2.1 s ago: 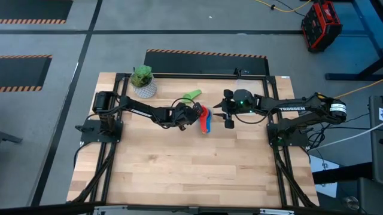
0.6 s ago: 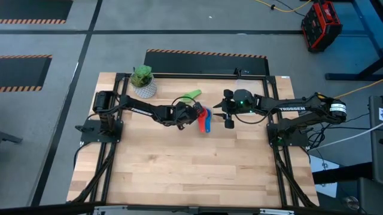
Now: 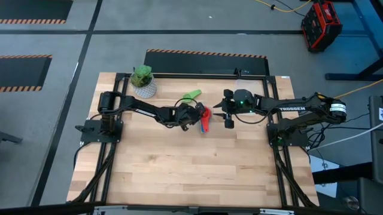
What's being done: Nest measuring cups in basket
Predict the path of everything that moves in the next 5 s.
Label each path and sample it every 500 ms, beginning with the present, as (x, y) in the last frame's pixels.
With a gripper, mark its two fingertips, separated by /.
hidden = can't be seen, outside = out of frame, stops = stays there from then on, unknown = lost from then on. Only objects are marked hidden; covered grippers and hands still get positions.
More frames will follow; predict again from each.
robot's right gripper: (213, 114)/(213, 108) (213, 114)/(213, 108) (214, 114)/(213, 108) (213, 114)/(213, 107) (212, 108)/(213, 102) (209, 110)/(210, 104) (209, 113)/(209, 107) (208, 111)/(209, 105) (207, 112)/(208, 108) stops

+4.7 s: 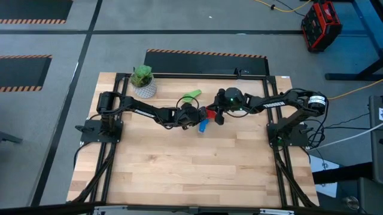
robot's left gripper: (204, 117)/(206, 116) (203, 114)/(205, 113) (191, 112)/(193, 112) (187, 114)/(189, 116) (197, 120)/(198, 122) (202, 120)/(203, 123) (203, 118)/(204, 121) (202, 114)/(203, 117) stops

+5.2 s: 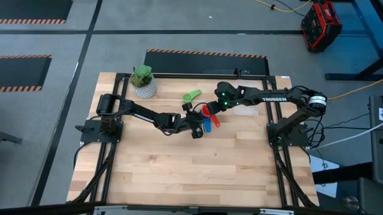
robot's left gripper: (202, 115)/(203, 118) (202, 115)/(203, 117) (202, 115)/(203, 117) (202, 115)/(203, 117) (202, 115)/(203, 117) (202, 115)/(203, 118) (202, 115)/(203, 118) (201, 114)/(202, 117) (192, 121)/(193, 124) (193, 127)/(194, 130) (199, 125)/(200, 128)
robot's right gripper: (210, 109)/(211, 109) (210, 109)/(211, 109) (210, 109)/(211, 109) (210, 110)/(212, 109) (211, 108)/(212, 107) (224, 108)/(226, 106) (232, 106)/(233, 104) (227, 105)/(228, 103) (221, 110)/(222, 107) (220, 112)/(221, 110) (221, 113)/(222, 111)

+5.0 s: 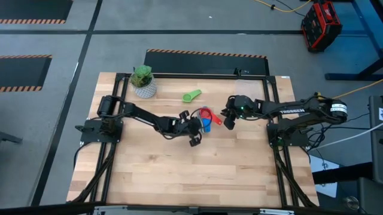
robot's left gripper: (199, 125)/(200, 128) (200, 125)/(201, 127) (203, 124)/(205, 127) (204, 121)/(205, 124) (197, 116)/(198, 119) (192, 120)/(193, 123) (198, 124)/(199, 127) (204, 123)/(205, 126) (203, 119)/(204, 122) (196, 93)/(198, 96) (193, 79)/(196, 83)
robot's right gripper: (221, 113)/(222, 111) (217, 116)/(218, 114) (216, 122)/(216, 120) (216, 116)/(216, 113) (212, 110)/(213, 107) (217, 116)/(217, 114) (215, 121)/(216, 119) (212, 125)/(212, 122) (217, 122)/(218, 119) (222, 111)/(223, 108) (228, 103)/(229, 100)

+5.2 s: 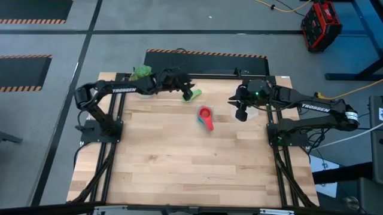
green measuring cup: (191, 96) (191, 96) (191, 96) (191, 96) (189, 95) (195, 98) (203, 106) (207, 121) (208, 125) stops
robot's left gripper: (193, 81)/(195, 84) (188, 95)/(190, 99) (188, 100)/(189, 104) (187, 99)/(188, 104) (187, 101)/(187, 102) (189, 101)/(189, 101) (198, 113)/(198, 113) (200, 127)/(200, 127) (202, 129)/(202, 129) stops
robot's right gripper: (229, 103)/(229, 100) (229, 103)/(229, 100) (229, 103)/(229, 100) (228, 103)/(229, 100) (228, 103)/(229, 100) (228, 103)/(229, 100) (226, 100)/(227, 97) (224, 104)/(224, 102) (217, 118)/(217, 116) (214, 123)/(214, 122) (216, 125)/(216, 124)

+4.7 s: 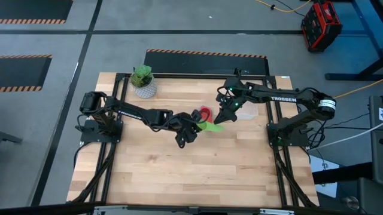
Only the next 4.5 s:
green measuring cup: (209, 126) (209, 126) (209, 126) (209, 125) (209, 122) (213, 108) (220, 102) (227, 98) (221, 100) (211, 102)
robot's left gripper: (201, 130)/(201, 130) (201, 130)/(201, 131) (202, 129)/(201, 129) (202, 127)/(201, 128) (203, 127)/(202, 128) (203, 125)/(202, 126) (203, 128)/(202, 129) (189, 117)/(189, 117) (183, 113)/(183, 113) (183, 112)/(183, 112)
robot's right gripper: (215, 124)/(214, 123) (217, 125)/(216, 125) (217, 127)/(217, 127) (218, 128)/(217, 128) (217, 126)/(217, 126) (222, 112)/(222, 112) (229, 101)/(229, 101) (236, 103)/(237, 103) (226, 103)/(226, 103) (214, 106)/(215, 106)

